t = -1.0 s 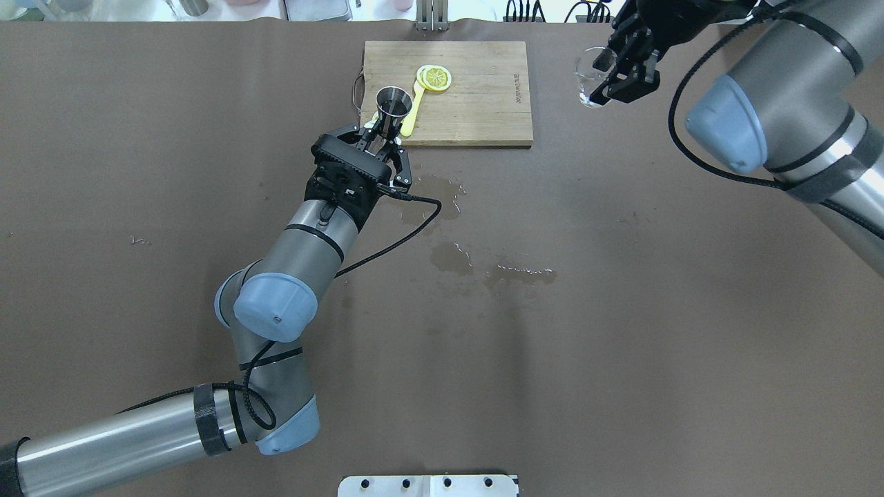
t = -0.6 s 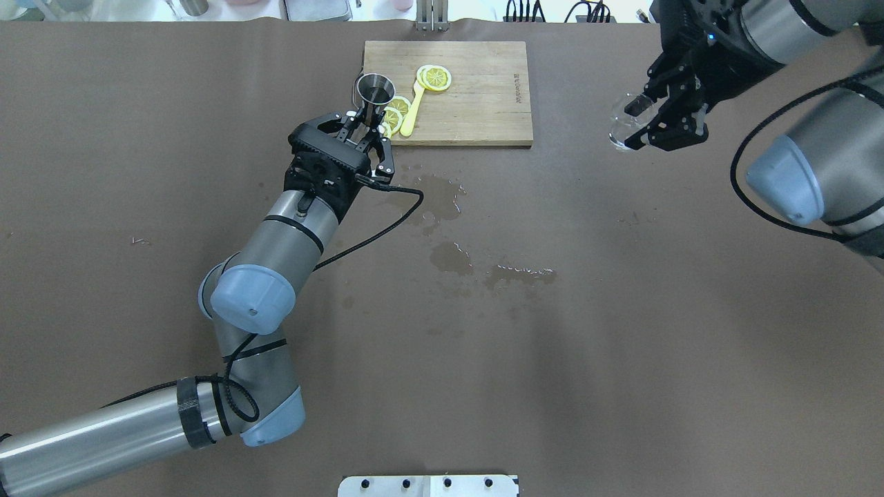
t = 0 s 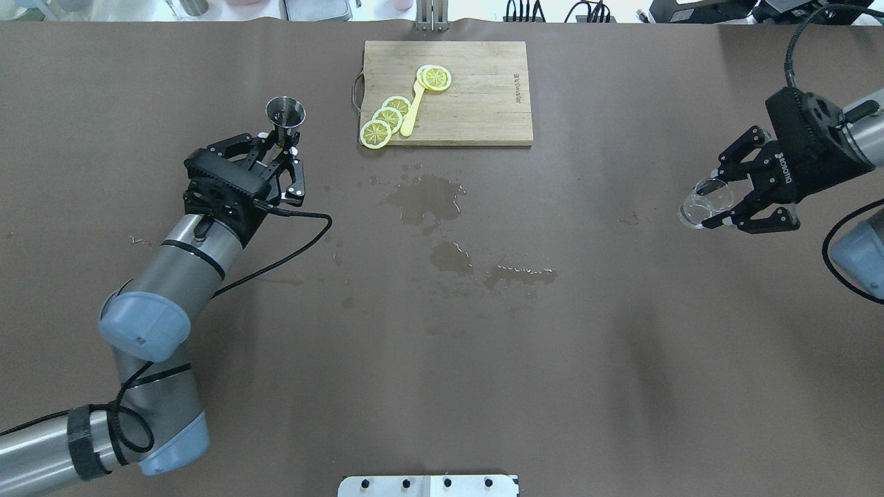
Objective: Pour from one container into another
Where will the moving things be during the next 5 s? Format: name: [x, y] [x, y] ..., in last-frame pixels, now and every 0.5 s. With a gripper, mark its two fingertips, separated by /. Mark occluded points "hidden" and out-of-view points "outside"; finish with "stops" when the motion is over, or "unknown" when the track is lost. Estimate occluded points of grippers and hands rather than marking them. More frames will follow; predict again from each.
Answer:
steel jigger: [289, 124] [196, 171] [102, 218] [43, 247] [19, 248] [11, 261] [11, 270] [19, 273] [39, 278] [48, 282] [46, 286]
small clear glass cup: [706, 204] [700, 210] [694, 215] [681, 217] [681, 228] [688, 238] [691, 242] stops
robot's left gripper: [280, 128]/[293, 135] [159, 183]/[171, 190] [60, 226]/[73, 234] [49, 244]/[61, 252] [19, 241]/[32, 245] [17, 255]/[31, 257] [13, 265]/[26, 264] [15, 268]/[28, 267] [45, 272]/[57, 271] [49, 274]/[65, 273] [26, 282]/[80, 277]
robot's right gripper: [702, 223]/[695, 194] [716, 234]/[708, 208] [710, 241]/[702, 215] [676, 231]/[668, 207] [677, 242]/[670, 218] [688, 251]/[681, 227] [692, 254]/[684, 230] [695, 257]/[687, 232] [700, 263]/[687, 225] [698, 263]/[681, 217] [683, 230]/[675, 183]

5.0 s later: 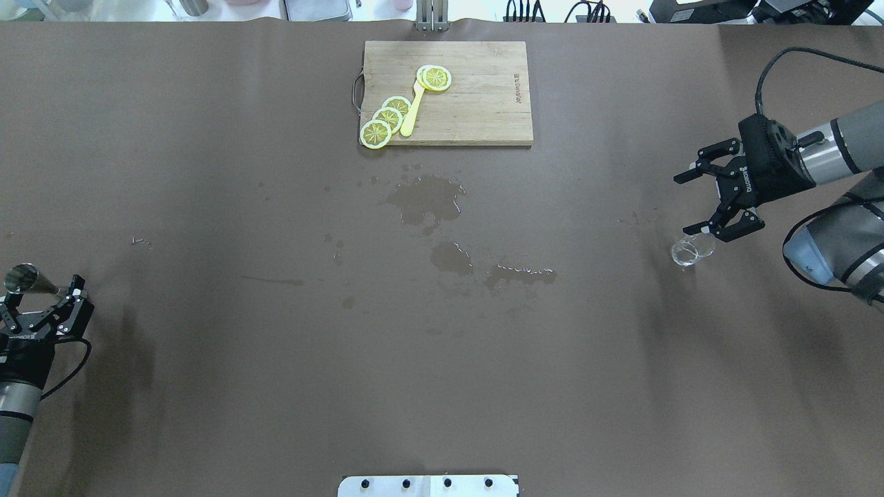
robot's left gripper: [26, 282]/[81, 277] [12, 274]/[68, 271] outside/[44, 265] [3, 262]/[63, 258] [79, 264]/[145, 264] [110, 241]/[179, 246] [46, 209]/[112, 200] outside outside outside outside
robot's right gripper: [683, 233]/[675, 185] [684, 161]/[700, 120] [734, 133]/[769, 105] [801, 133]/[847, 116] [877, 145]/outside outside outside outside outside outside outside

